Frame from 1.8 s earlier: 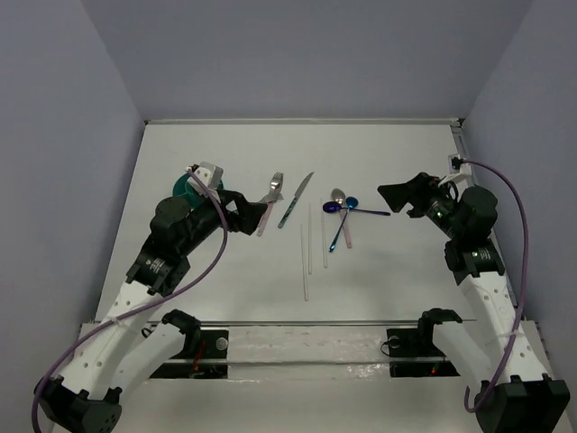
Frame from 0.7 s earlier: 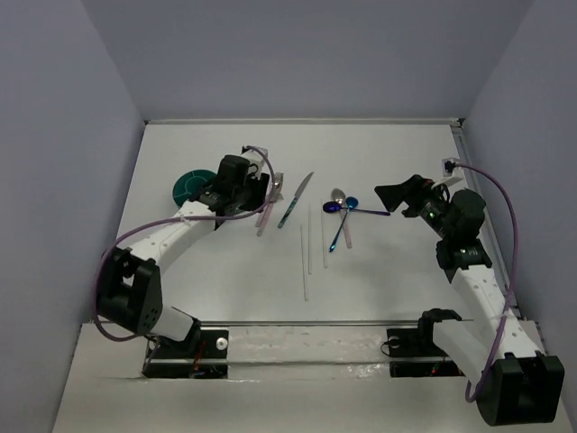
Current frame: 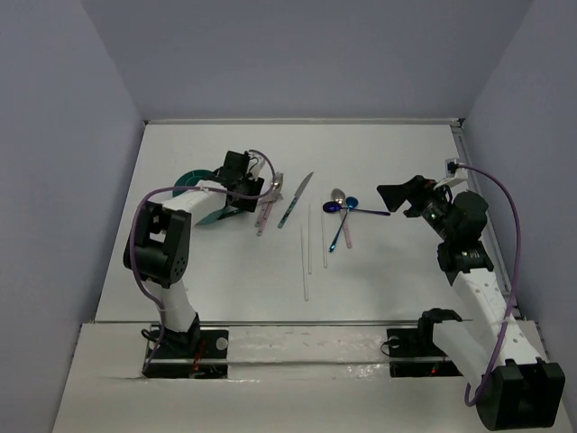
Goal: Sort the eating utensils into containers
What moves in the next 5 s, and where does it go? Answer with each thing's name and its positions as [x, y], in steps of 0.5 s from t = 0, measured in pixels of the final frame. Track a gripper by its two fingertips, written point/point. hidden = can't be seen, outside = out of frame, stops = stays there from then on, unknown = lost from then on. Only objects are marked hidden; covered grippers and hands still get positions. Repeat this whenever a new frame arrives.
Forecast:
green-handled fork: [252, 206] [252, 206] [251, 205] [257, 196] [228, 159] [175, 135] [159, 148] [161, 151] [167, 155] [171, 157] hidden
pink-handled fork: [270, 198] [270, 198] [263, 195] [259, 193] stops
robot's left gripper: [241, 201]/[253, 206] [242, 202]/[254, 206] [247, 204]/[251, 206] [254, 204]/[256, 206] [254, 157]/[257, 158] [174, 151]/[177, 150] [157, 153]/[161, 151] [159, 155]/[162, 154] [167, 160]/[170, 158] [172, 162]/[175, 161] [170, 167]/[177, 165]

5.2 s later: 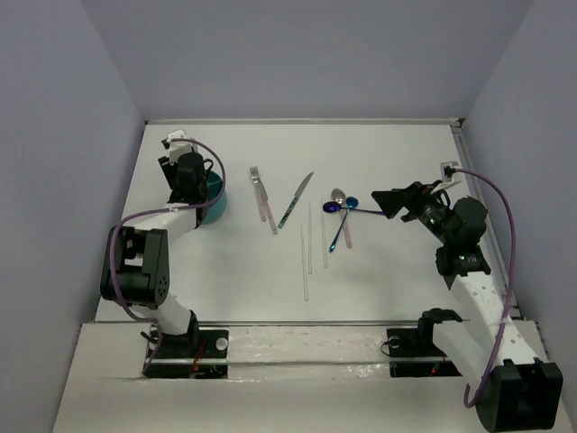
pink-handled fork: [259, 193] [259, 193] [259, 193] [259, 193] [258, 193] [256, 189] [255, 179] hidden [162, 150] [169, 152] [172, 155]
robot's left gripper: [169, 168]/[182, 162] [177, 129]/[194, 122] [252, 181]/[269, 177] [251, 192]/[264, 189] [251, 192]/[259, 190] [255, 190]/[258, 190] [254, 175]/[256, 174] [172, 137]/[175, 135] [158, 149]/[160, 148] [164, 154]/[166, 153] [165, 157]/[168, 156]

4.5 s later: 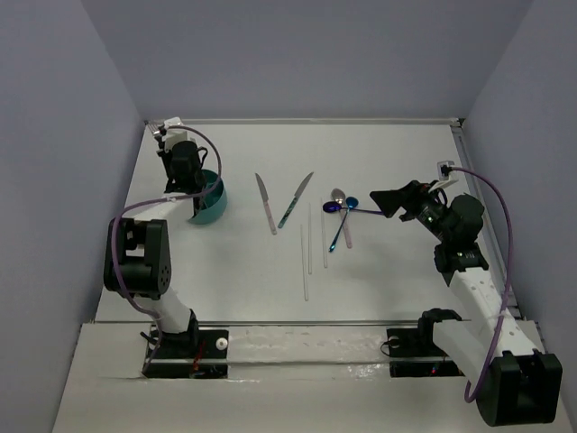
pink-handled fork: [169, 152] [172, 155] [175, 158] [182, 169] [180, 174] stops
pink-handled knife: [266, 204] [266, 204] [266, 204] [266, 204] [266, 204] [266, 204] [266, 204] [266, 204] [265, 203] [258, 198] [217, 149]
robot's left gripper: [164, 154]/[167, 153] [165, 157]/[168, 156] [172, 162]/[174, 162] [175, 168]/[181, 166] [180, 166]/[192, 162] [242, 157]/[268, 151] [261, 197]/[278, 192] [262, 206]/[272, 204] [263, 203]/[267, 201] [256, 195]/[258, 194] [219, 159]/[221, 158]

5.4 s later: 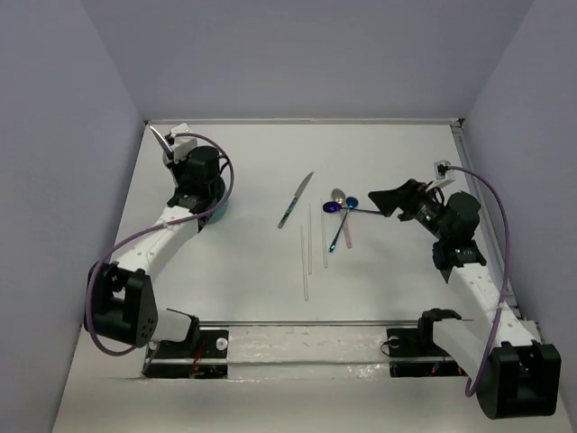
pink-handled knife: [171, 156] [176, 156] [180, 156] [179, 144] [181, 151] [186, 166] stops
green-handled knife: [296, 199] [296, 199] [296, 199] [296, 199] [296, 199] [296, 199] [296, 199] [296, 199] [296, 199] [294, 199] [281, 186]
robot's left gripper: [175, 166]/[177, 165] [175, 155]/[177, 154] [181, 157]/[183, 156] [181, 148]/[182, 147] [183, 159]/[185, 158] [184, 167]/[194, 163] [203, 153]/[220, 146] [283, 172]/[297, 172] [287, 193]/[300, 195] [291, 199]/[298, 200] [288, 196]/[289, 196]

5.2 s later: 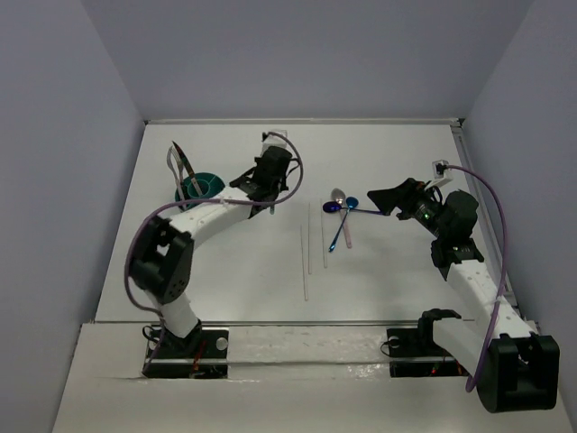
green-handled knife: [274, 180] [181, 141] [162, 135] [162, 144] [173, 150] [176, 156] hidden hidden [194, 167] stops
robot's left gripper: [272, 174]/[274, 174] [170, 146]/[172, 145] [169, 150]/[171, 149] [169, 154]/[171, 153] [179, 160]/[181, 159] [181, 165]/[183, 164] [175, 167]/[189, 158] [160, 145]/[188, 130] [193, 203]/[225, 201] [203, 211]/[234, 214] [202, 215]/[233, 221]
robot's right gripper: [368, 192]/[384, 192] [368, 192]/[383, 192] [368, 192]/[383, 192] [368, 192]/[383, 192] [367, 193]/[382, 192] [367, 192]/[382, 192] [367, 192]/[382, 192] [367, 193]/[382, 194] [355, 199]/[368, 201] [331, 214]/[341, 214] [309, 218]/[317, 217]

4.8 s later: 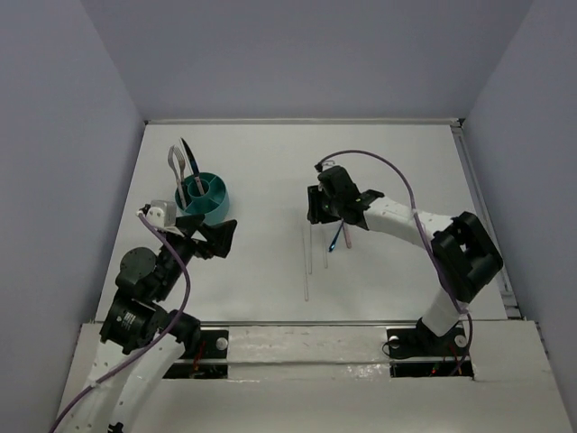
white chopstick: [310, 239] [310, 239] [316, 238] [299, 219] [242, 168] [224, 157] [216, 160] [213, 170] stops
robot's right gripper: [310, 216]/[320, 214] [308, 221]/[317, 220] [312, 220]/[312, 220] [299, 195]/[299, 195] [238, 142]/[238, 142] [219, 133]/[219, 133] [214, 144]/[214, 144] [206, 162]/[216, 158] [225, 175]/[236, 171] [288, 224]/[300, 221] [302, 246]/[311, 244]

